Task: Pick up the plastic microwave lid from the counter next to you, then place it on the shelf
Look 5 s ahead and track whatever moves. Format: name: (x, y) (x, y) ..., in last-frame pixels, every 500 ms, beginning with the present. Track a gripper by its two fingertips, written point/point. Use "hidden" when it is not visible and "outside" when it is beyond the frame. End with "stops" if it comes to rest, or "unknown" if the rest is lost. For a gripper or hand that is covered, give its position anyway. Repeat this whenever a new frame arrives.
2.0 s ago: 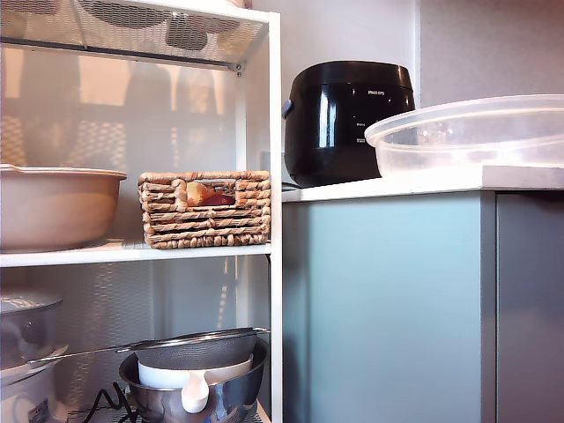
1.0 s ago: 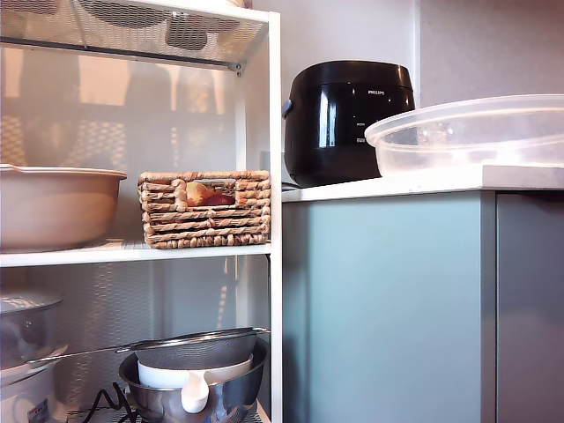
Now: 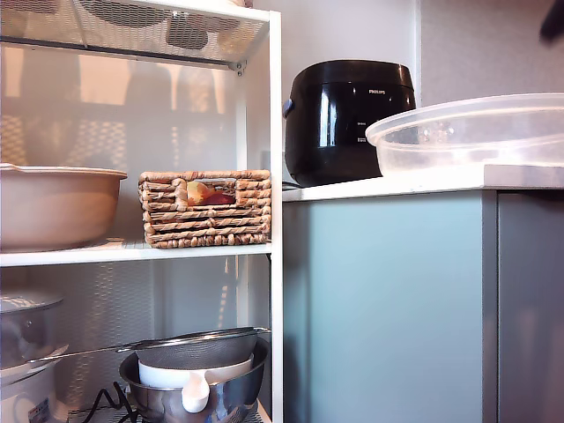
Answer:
clear plastic microwave lid: (493, 137) (493, 136) (492, 133) (490, 128) (471, 115) (419, 92) (351, 77) (337, 70) (304, 50) (288, 35) (264, 22)
left gripper: outside outside (94, 50)/(86, 65) (156, 55)/(146, 71) (171, 58)/(161, 76) (181, 77)/(169, 102) (206, 69)/(188, 113) (223, 55)/(204, 102) (221, 58)/(202, 105) (214, 75)/(204, 97) (205, 85)/(204, 90)
right gripper: (546, 41)/(541, 35) (532, 119)/(522, 108) (526, 139)/(517, 129) (518, 136)/(511, 129) (495, 122)/(488, 115) (452, 101)/(446, 94) (392, 85)/(385, 76) (380, 79)/(374, 70) (350, 59)/(343, 49) (332, 48)/(325, 38) (328, 48)/(316, 29)

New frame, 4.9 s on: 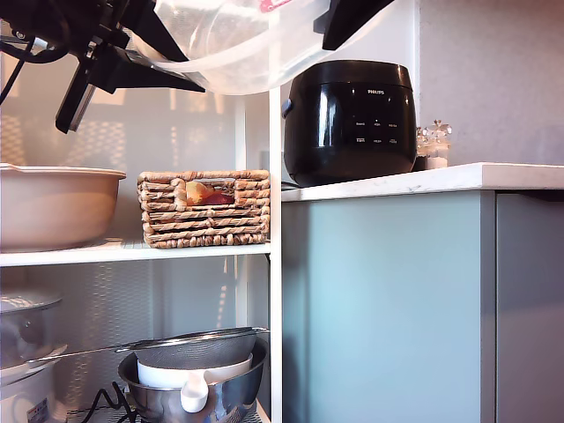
clear plastic microwave lid: (265, 23) (261, 18) (224, 32) (205, 39) (194, 46) (190, 56) (162, 72) (108, 91) (53, 109) (42, 89) (44, 108)
left gripper: (206, 86)/(204, 91) (203, 80)/(201, 85) (146, 86)/(143, 94) (134, 94)/(132, 101) (126, 101)/(124, 108) (119, 108)/(116, 116) (87, 121)/(85, 132) (41, 141)/(41, 155) (10, 162)/(11, 176) (18, 137)/(16, 150) (26, 151)/(22, 161)
right gripper: (328, 49)/(316, 31) (330, 41)/(318, 21) outside outside outside (505, 50)/(500, 45) (516, 83)/(512, 77) (510, 66)/(507, 61) (502, 62)/(499, 57) (501, 65)/(497, 59) (487, 66)/(483, 60)

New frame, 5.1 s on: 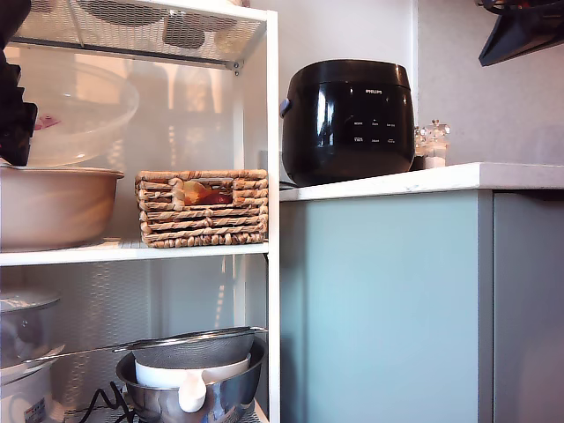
clear plastic microwave lid: (44, 115) (43, 126) (43, 138) (42, 145) (42, 145) (42, 145) (42, 145) (43, 145) (44, 147) (45, 149) (47, 151)
left gripper: (26, 156)/(23, 166) (42, 146)/(33, 165) (58, 136)/(43, 164) (69, 124)/(47, 156) (73, 112)/(42, 136) (80, 104)/(52, 121) (92, 106)/(84, 111) (62, 122)/(58, 126) outside outside outside
right gripper: (484, 66)/(479, 60) (475, 67)/(471, 61) (467, 68)/(462, 61) (461, 68)/(457, 61) (460, 67)/(456, 60) (484, 55)/(479, 48) (545, 26)/(540, 20) outside outside outside outside

